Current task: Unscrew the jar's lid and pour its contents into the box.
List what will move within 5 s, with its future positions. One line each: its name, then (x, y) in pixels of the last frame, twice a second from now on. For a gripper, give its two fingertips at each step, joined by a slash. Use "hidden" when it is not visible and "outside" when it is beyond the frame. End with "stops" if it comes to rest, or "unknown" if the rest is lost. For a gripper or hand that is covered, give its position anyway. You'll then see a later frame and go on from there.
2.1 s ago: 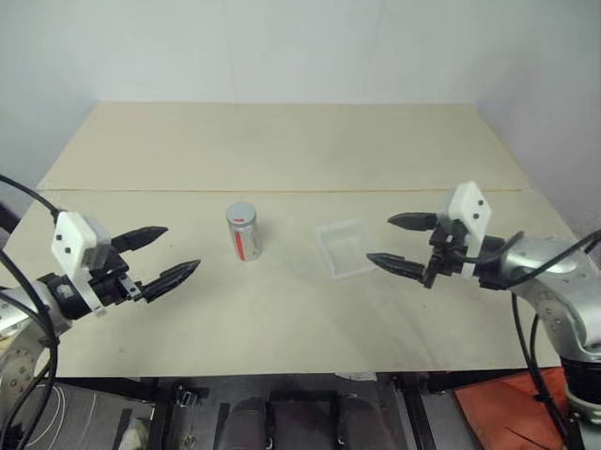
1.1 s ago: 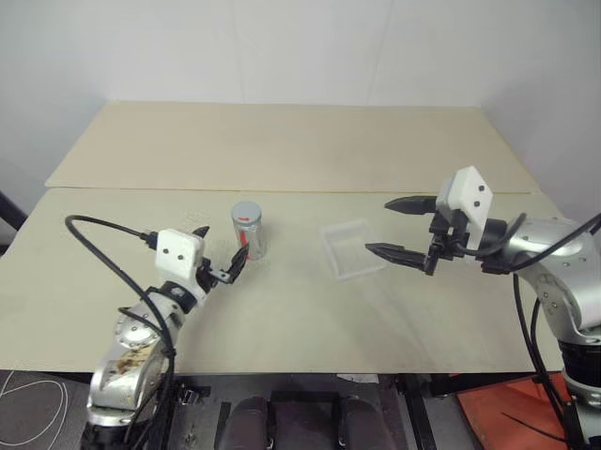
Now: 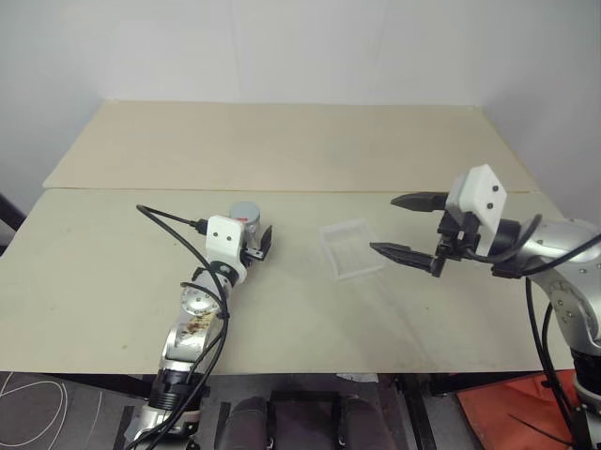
silver jar with red stripe: (247, 234) (253, 233) (274, 220) (282, 228) (282, 242) (281, 238) (280, 234) (276, 229) (260, 225) (259, 228) (271, 224)
gray lid with red mark: (244, 212) (250, 211) (269, 192) (279, 198) (281, 211) (280, 207) (279, 204) (273, 199) (258, 196) (256, 199) (269, 193)
left gripper: (234, 216)/(271, 225) (241, 217)/(268, 222) (279, 202)/(291, 223) (289, 207)/(299, 233) (287, 220)/(297, 252) (287, 216)/(297, 247) (287, 212)/(297, 241) (283, 208)/(292, 235) (268, 205)/(277, 232) (267, 208)/(276, 235) (279, 204)/(289, 230)
right gripper: (391, 202)/(369, 245) (385, 191)/(362, 235) (300, 170)/(278, 214) (278, 172)/(259, 211) (262, 195)/(273, 233) (259, 187)/(259, 227) (257, 178)/(245, 222) (260, 172)/(239, 214) (279, 172)/(260, 213) (308, 163)/(290, 202) (269, 162)/(249, 206)

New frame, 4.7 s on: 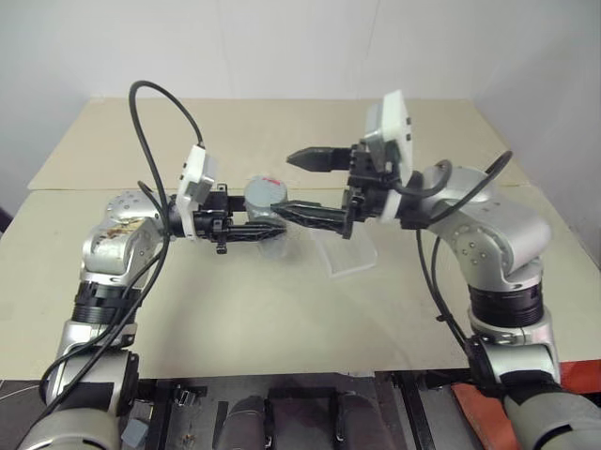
silver jar with red stripe: (269, 224) (273, 224) (268, 220) (267, 222) (268, 225) (268, 224) (268, 223) (268, 220) (279, 201) (317, 164) (343, 170)
gray lid with red mark: (266, 193) (270, 192) (264, 189) (263, 192) (263, 195) (263, 194) (320, 167) (377, 190) (411, 256) (411, 262) (411, 262)
left gripper: (277, 204)/(286, 230) (281, 203)/(291, 230) (275, 202)/(285, 227) (274, 204)/(283, 229) (275, 205)/(285, 231) (275, 205)/(285, 231) (275, 205)/(284, 231) (275, 202)/(284, 228) (289, 184)/(294, 208) (330, 147)/(329, 167) (354, 163)/(359, 173)
right gripper: (286, 159)/(270, 207) (257, 164)/(235, 205) (281, 167)/(260, 208) (281, 167)/(263, 212) (269, 166)/(250, 209) (257, 175)/(241, 207) (315, 153)/(298, 175) (372, 182)/(356, 194) (408, 232)/(389, 244) (402, 216)/(377, 239) (401, 220)/(378, 245)

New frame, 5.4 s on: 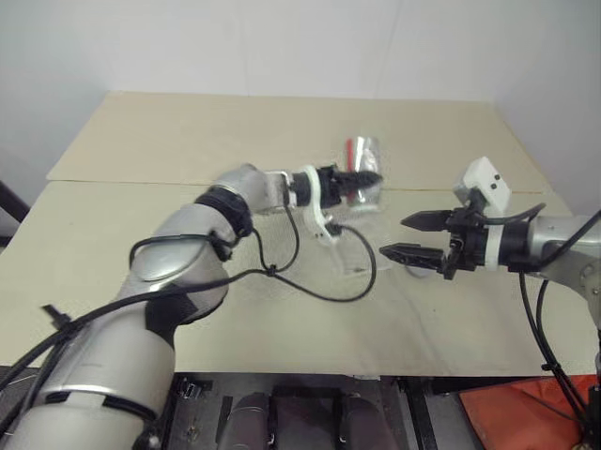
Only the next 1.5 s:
silver jar with red stripe: (363, 174) (270, 187) (269, 213) (269, 221)
left gripper: (374, 176)/(383, 178) (261, 175)/(284, 188) (260, 201)/(284, 210) (260, 211)/(285, 233)
right gripper: (400, 222)/(379, 249) (399, 209)/(377, 239) (393, 208)/(370, 239) (387, 211)/(365, 243)

